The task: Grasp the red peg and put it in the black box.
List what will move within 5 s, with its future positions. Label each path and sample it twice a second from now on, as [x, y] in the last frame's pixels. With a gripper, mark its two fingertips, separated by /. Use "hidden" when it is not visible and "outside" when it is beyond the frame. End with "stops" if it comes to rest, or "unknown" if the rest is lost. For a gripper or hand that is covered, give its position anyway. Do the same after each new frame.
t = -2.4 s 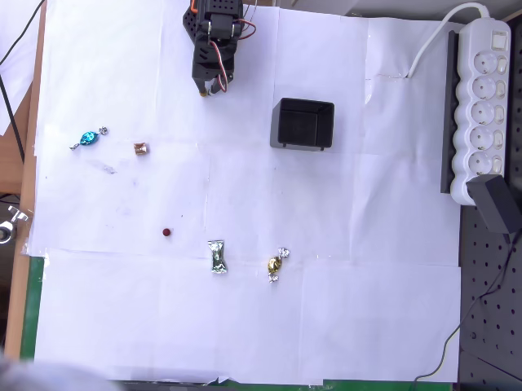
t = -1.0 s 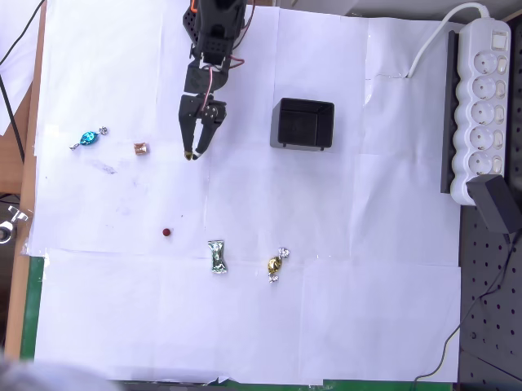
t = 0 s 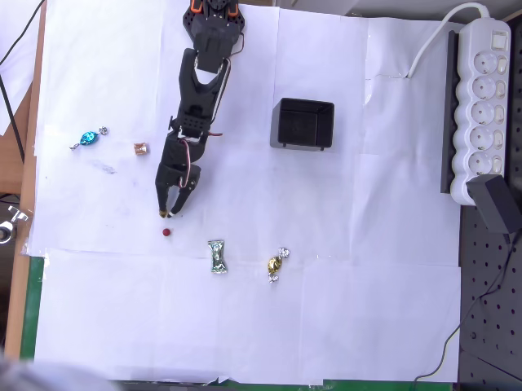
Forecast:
red peg: [166, 232] [166, 232] [166, 232] [166, 232] [166, 232] [166, 232] [166, 232] [163, 232] [162, 222] [180, 178] [235, 155]
black robot gripper: [163, 216]/[170, 216] [163, 219]/[176, 221] [162, 222]/[183, 226] [160, 226]/[186, 231] [158, 231]/[188, 236] [157, 233]/[188, 239] [157, 233]/[181, 238] [157, 233]/[169, 236] [157, 223]/[168, 226] [174, 179]/[186, 181] [230, 156]/[241, 156]

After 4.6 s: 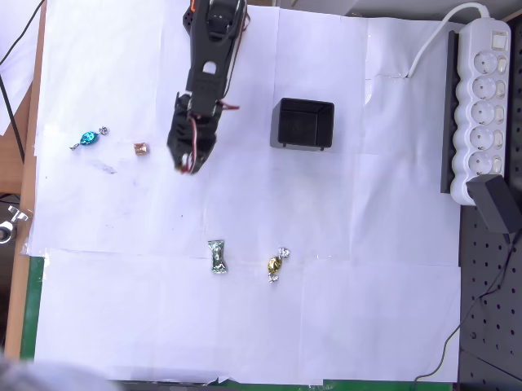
red peg: [184, 168] [247, 152] [294, 121] [295, 122] [297, 123] hidden hidden hidden [298, 118] stops
black robot gripper: [179, 169]/[190, 170] [242, 152]/[254, 152] [287, 120]/[299, 121] [289, 120]/[301, 122] [291, 120]/[303, 123] [292, 123]/[321, 127] [293, 127]/[342, 131] [285, 122]/[325, 124] [247, 108]/[257, 105] [217, 103]/[225, 102] [206, 103]/[213, 103]

